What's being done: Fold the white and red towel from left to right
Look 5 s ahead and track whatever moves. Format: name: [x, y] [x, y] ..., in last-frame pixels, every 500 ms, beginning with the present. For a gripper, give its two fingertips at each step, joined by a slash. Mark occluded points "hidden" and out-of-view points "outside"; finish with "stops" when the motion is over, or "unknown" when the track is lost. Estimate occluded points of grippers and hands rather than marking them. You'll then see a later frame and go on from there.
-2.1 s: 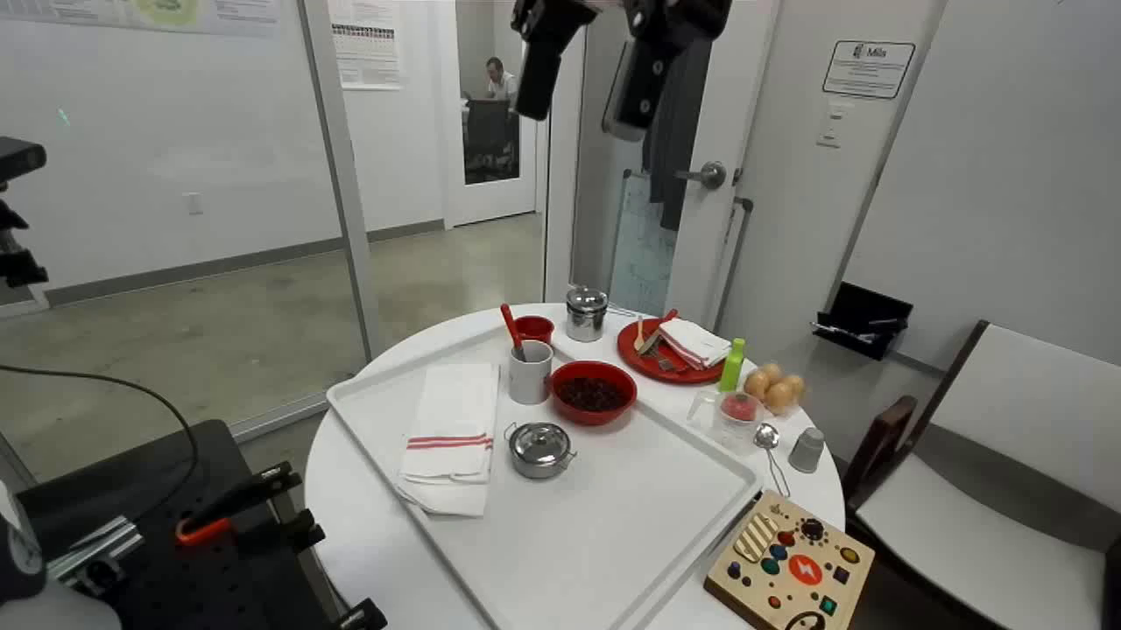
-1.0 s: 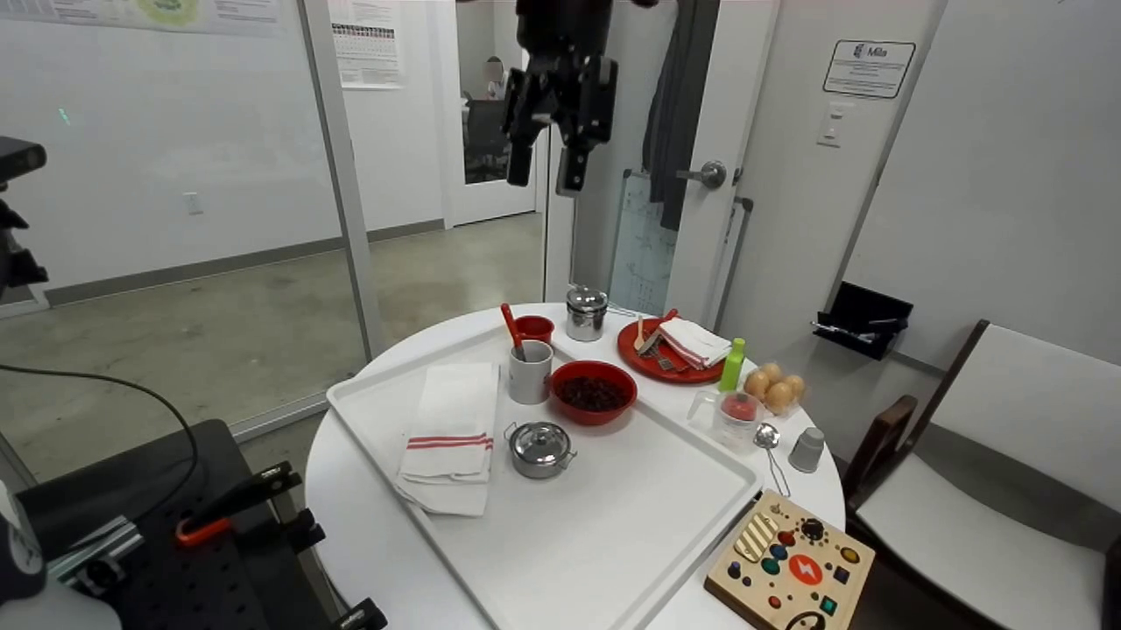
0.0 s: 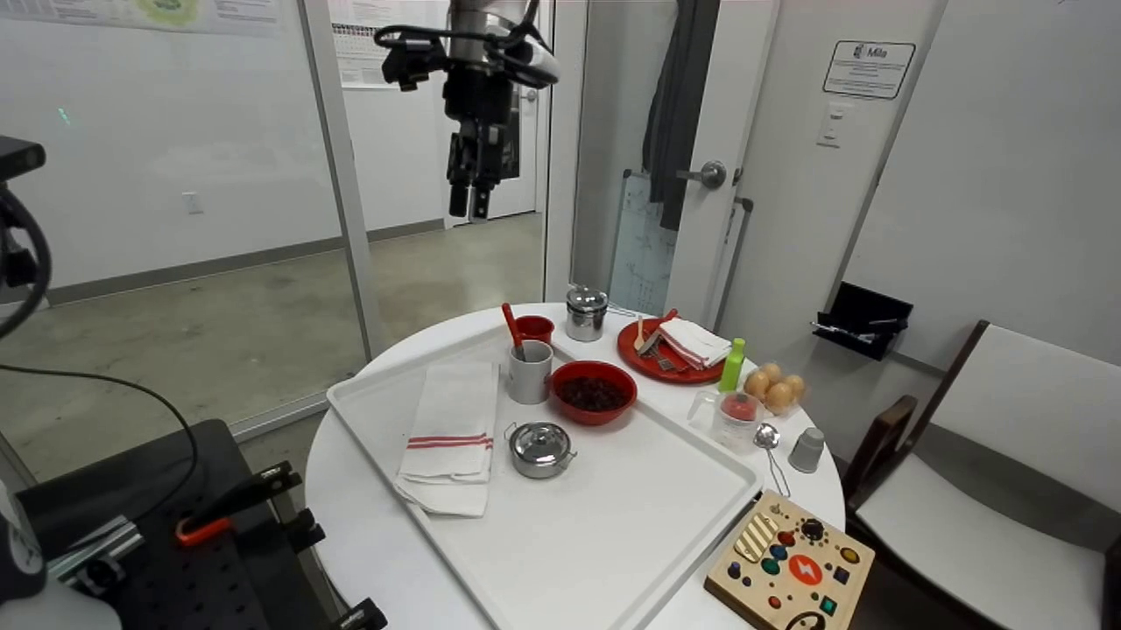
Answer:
gripper: [480, 224]/[461, 219] [449, 243]/[437, 239] [444, 270]/[436, 264] [463, 313]/[461, 309] [466, 316]/[463, 314] [465, 336]/[460, 333] [475, 341]/[469, 338] [479, 343]/[473, 337] [480, 358]/[474, 351] [482, 358]/[475, 350] [470, 362]/[464, 354]

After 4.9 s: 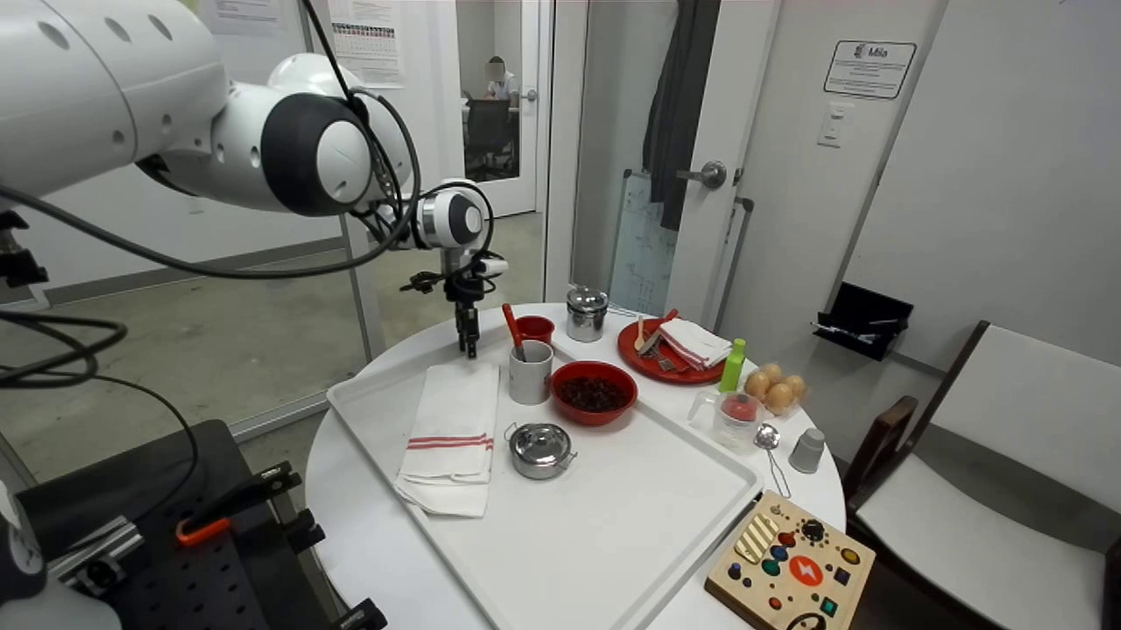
white towel with red stripes: [450, 437] [450, 437] [450, 437] [450, 432] [449, 424] [447, 433] [447, 439] [447, 440] [449, 449] [450, 457] [453, 463]
gripper: [473, 359]/[467, 351] [465, 371]/[462, 365] [463, 374]/[463, 373] [461, 366]/[461, 365] [450, 356]/[450, 355] [433, 373]/[433, 371] [422, 385]/[423, 384] [427, 388]/[428, 387] [439, 410]/[440, 408] [449, 427]/[449, 425] [454, 452]/[455, 450]

